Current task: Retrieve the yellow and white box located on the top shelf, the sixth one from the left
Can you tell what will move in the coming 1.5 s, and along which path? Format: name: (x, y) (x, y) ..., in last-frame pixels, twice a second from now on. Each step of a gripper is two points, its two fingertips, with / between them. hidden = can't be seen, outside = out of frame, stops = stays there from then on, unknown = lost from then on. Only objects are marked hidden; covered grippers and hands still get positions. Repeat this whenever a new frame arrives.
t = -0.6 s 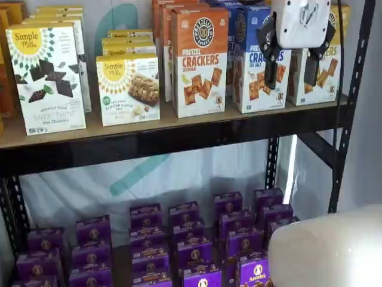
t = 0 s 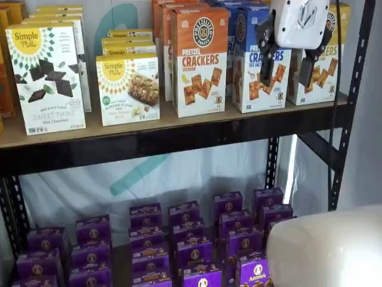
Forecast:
white gripper with black fingers: (266, 85)/(304, 85) (284, 81)/(319, 76) (301, 75)/(335, 67) (312, 71)/(345, 62)

